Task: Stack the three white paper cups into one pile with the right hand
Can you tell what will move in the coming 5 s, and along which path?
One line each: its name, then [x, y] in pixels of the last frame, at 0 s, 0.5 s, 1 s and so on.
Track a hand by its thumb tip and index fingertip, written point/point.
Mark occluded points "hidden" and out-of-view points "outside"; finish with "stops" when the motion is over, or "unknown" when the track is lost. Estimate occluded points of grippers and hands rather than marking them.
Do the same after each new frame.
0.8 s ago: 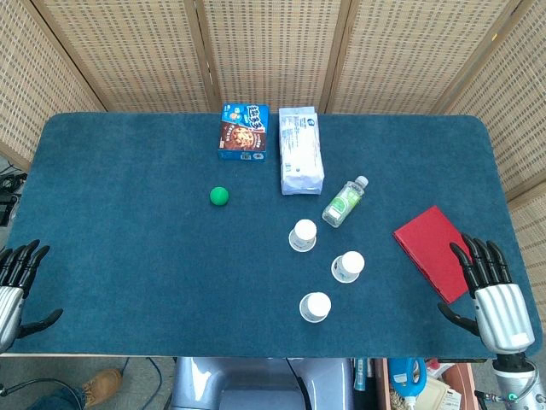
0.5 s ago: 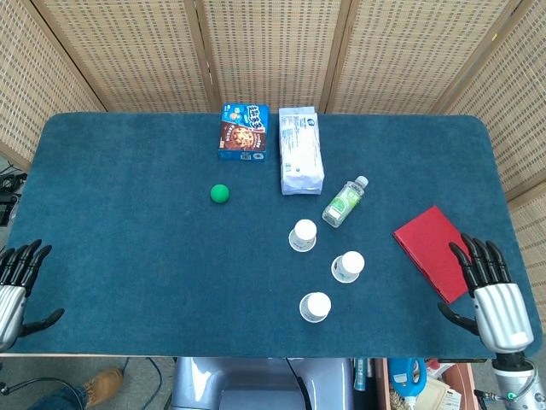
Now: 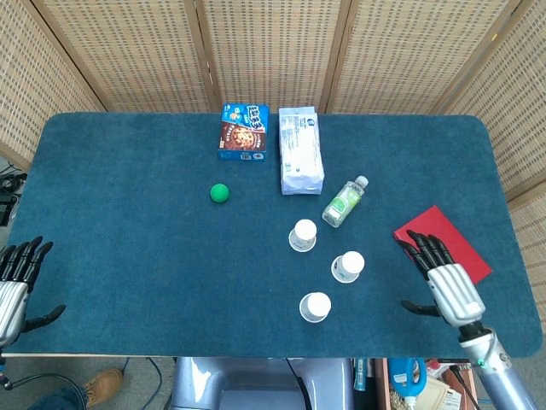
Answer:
white paper cup: [347, 266] [347, 266] [347, 266] [345, 265] [340, 261] [322, 237] [311, 228] [305, 228] [304, 232] stops
left robot hand: [65, 306]/[52, 243] [64, 303]/[50, 240] [61, 302]/[47, 238] [62, 301]/[47, 238] [63, 301]/[48, 237] [60, 300]/[45, 237] [57, 299]/[41, 236] stops
right robot hand: [402, 302]/[398, 240] [369, 287]/[360, 237] [356, 284]/[346, 244] [353, 278]/[346, 245] [347, 271]/[342, 243] [328, 249]/[321, 221] [315, 239]/[311, 211] [310, 243]/[302, 204] [314, 274]/[293, 220] [319, 316]/[286, 268] [321, 323]/[293, 287]

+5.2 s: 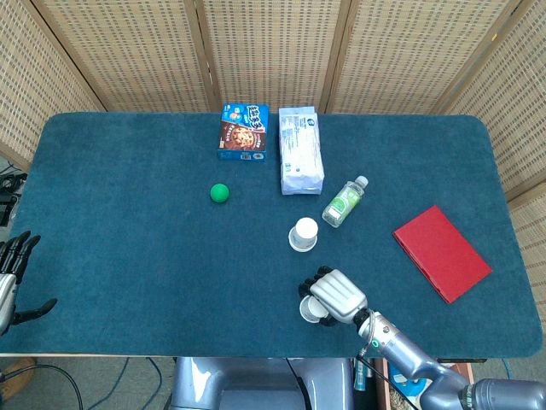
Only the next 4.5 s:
white paper cup: [315, 307] [309, 295] [314, 240] [313, 229] [311, 227] [310, 226] [311, 224] [312, 223] [307, 228] [304, 232]
right robot hand: [321, 320]/[301, 295] [314, 307]/[301, 284] [316, 253]/[311, 226] [314, 242]/[309, 216] [311, 239]/[306, 212] [309, 243]/[295, 193] [322, 250]/[307, 192] [342, 257]/[326, 201] [336, 266]/[317, 214] [329, 264]/[309, 213]

